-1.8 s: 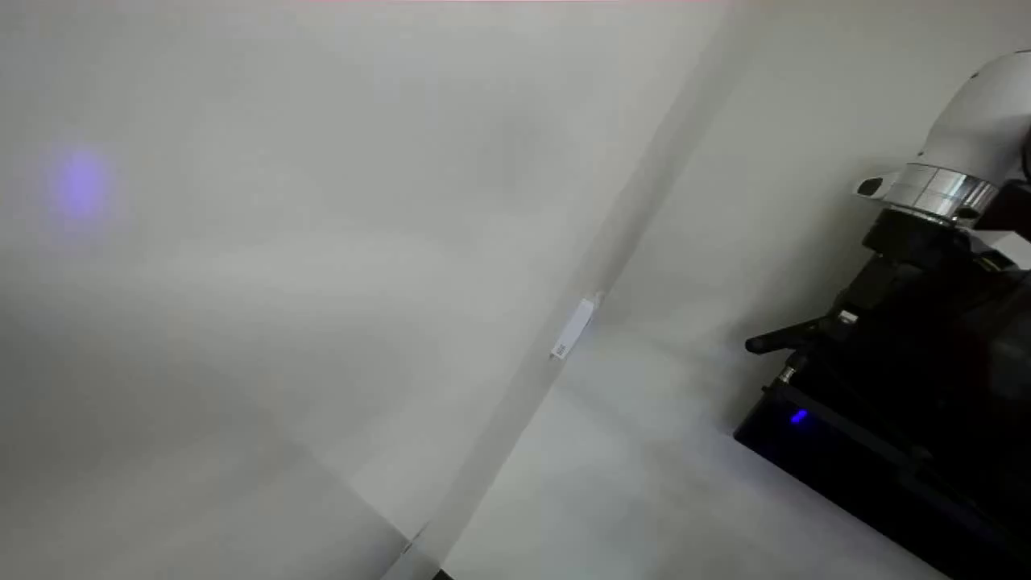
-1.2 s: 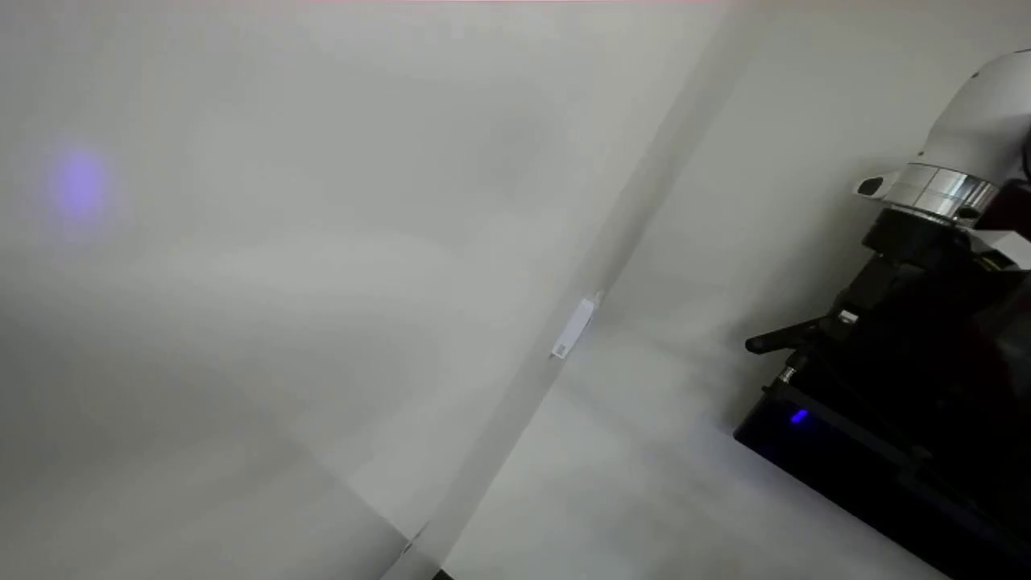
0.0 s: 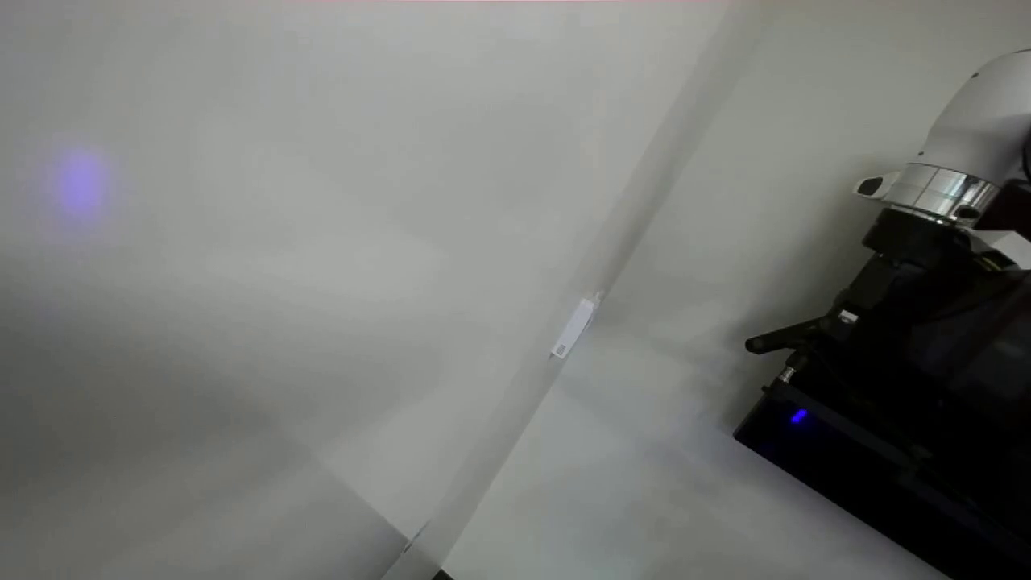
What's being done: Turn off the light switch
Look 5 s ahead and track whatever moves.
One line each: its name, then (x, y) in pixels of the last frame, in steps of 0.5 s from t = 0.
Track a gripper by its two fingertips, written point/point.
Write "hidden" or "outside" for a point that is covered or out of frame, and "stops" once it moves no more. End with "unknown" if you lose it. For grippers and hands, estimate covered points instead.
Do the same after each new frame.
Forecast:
gripper: (839, 329)/(834, 337) (839, 330)/(834, 337) (839, 330)/(834, 338) (812, 348)/(802, 355) (774, 384)/(761, 394) (754, 401)/(733, 411) (735, 420)/(712, 431) (724, 423)/(711, 429) (700, 424)/(697, 424) (664, 419)/(664, 419) (651, 419)/(650, 419)

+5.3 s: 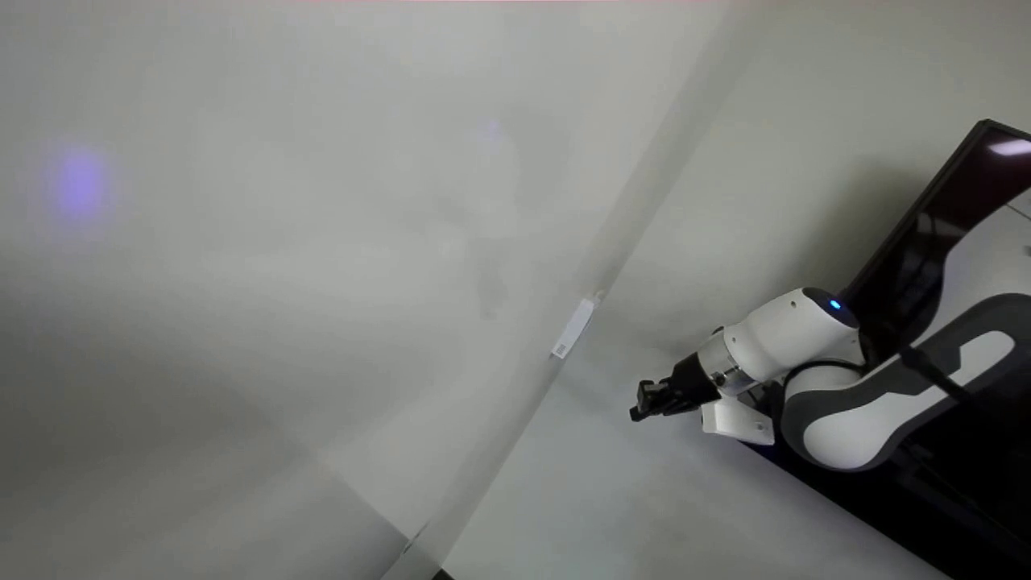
gripper: (632, 417)/(632, 417) (615, 386)/(615, 386) (613, 353)/(613, 353) (625, 360)/(625, 360) (632, 355)/(631, 355) (633, 348)/(632, 348) (635, 347)/(635, 347) (639, 343)/(639, 343) (636, 345)/(636, 344) (636, 346)/(636, 345) (625, 344)/(625, 344)

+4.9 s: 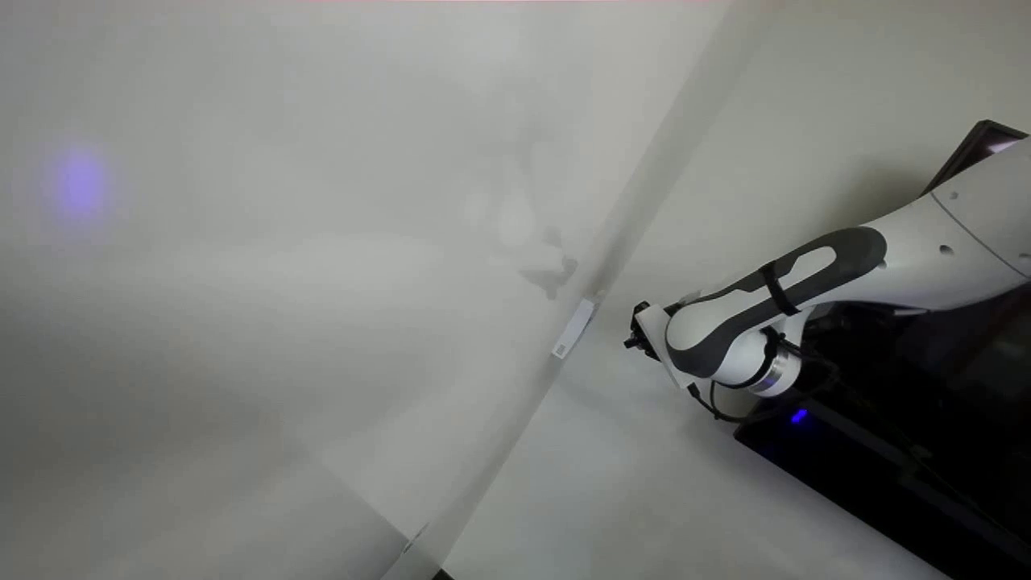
gripper: (627, 345)/(627, 344) (613, 340)/(613, 340) (600, 334)/(600, 333) (587, 329)/(587, 329) (587, 327)/(587, 327) (590, 323)/(590, 323) (598, 326)/(598, 325) (593, 334)/(593, 334) (589, 326)/(589, 326) stops

